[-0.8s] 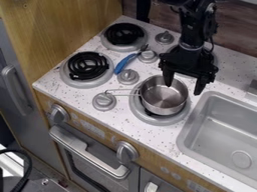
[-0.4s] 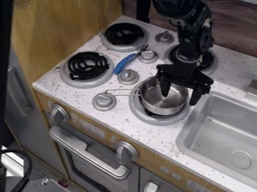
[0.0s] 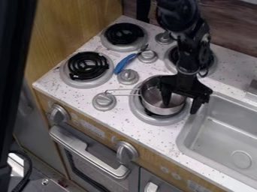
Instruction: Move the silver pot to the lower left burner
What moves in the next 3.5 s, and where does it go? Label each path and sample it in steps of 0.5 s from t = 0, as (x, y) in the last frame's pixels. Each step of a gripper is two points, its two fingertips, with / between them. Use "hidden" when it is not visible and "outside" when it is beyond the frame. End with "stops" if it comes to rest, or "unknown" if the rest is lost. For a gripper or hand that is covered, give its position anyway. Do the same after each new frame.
silver pot: (163, 95) (163, 96) (161, 90) (151, 69) (114, 48) (88, 49) (87, 54) (85, 58)
robot gripper: (166, 106)/(192, 114) (174, 106)/(189, 112) (179, 98)/(186, 102) (170, 72)/(176, 75) (132, 50)/(137, 53) (105, 50)/(112, 51) (102, 55)/(113, 55) (98, 60)/(115, 59)

